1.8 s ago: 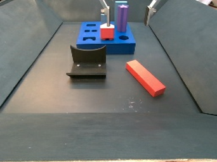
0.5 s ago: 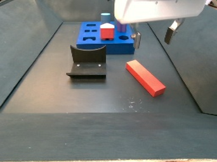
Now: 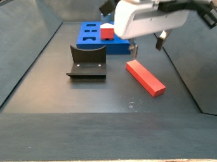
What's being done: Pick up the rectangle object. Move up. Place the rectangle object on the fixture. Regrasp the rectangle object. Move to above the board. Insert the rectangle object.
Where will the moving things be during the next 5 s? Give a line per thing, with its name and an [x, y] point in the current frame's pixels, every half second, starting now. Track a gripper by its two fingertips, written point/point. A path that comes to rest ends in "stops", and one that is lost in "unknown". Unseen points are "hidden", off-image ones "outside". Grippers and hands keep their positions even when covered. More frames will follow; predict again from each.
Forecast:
red rectangular block: [145, 78] [145, 78] [145, 78] [145, 78] [147, 78] [151, 77] [153, 76] [155, 73] [157, 64] [162, 51] [169, 33]
gripper: [135, 56]/[157, 49] [132, 62]/[152, 55] [130, 66]/[148, 59] [129, 71]/[146, 65] [129, 72]/[147, 65] [134, 70]/[142, 67] [135, 68]/[143, 65] [135, 68]/[143, 65] [137, 58]/[145, 55] [138, 45]/[147, 43] [142, 29]/[151, 27]

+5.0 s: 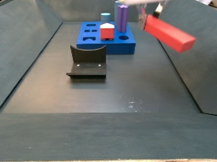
red rectangular block: [169, 33] [157, 32] [143, 31] [125, 34] [110, 29] [98, 24] [90, 24] [89, 24] [90, 31] [90, 45] [90, 48]
gripper: [142, 29]/[151, 27] [141, 20]/[152, 19] [127, 23]/[140, 23] [114, 25]/[128, 26] [102, 19]/[115, 20] [92, 13]/[104, 13] [83, 11]/[96, 11] [83, 9]/[95, 9] [83, 11]/[96, 11] [85, 32]/[96, 31] [85, 37]/[96, 36]

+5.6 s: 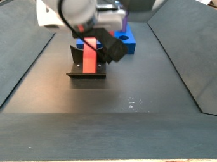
gripper: [78, 35]/[102, 34] [75, 16]/[101, 15] outside outside outside outside outside outside outside [73, 8]/[101, 6] [75, 29]/[101, 27]

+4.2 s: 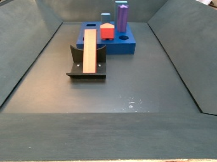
red rectangular block: [90, 51] [89, 51] [89, 51] [87, 45] [82, 31] hidden hidden hidden hidden hidden hidden
gripper: outside [74, 17]/[101, 15] [76, 35]/[100, 33] [82, 39]/[93, 39] [76, 22]/[88, 22] outside outside outside outside outside outside

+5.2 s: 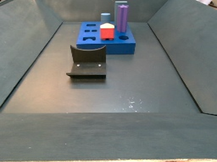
red rectangular block: hidden hidden [106, 0] [104, 3] [103, 7] [100, 8] [98, 7] [95, 7] [94, 7] [96, 8] [98, 9]

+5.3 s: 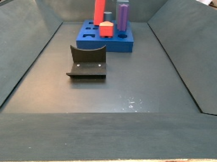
red rectangular block: [100, 9] [98, 10] [96, 11] [95, 11] [95, 12] [95, 12] [96, 11] [94, 10] [90, 10] [92, 9] [92, 9]

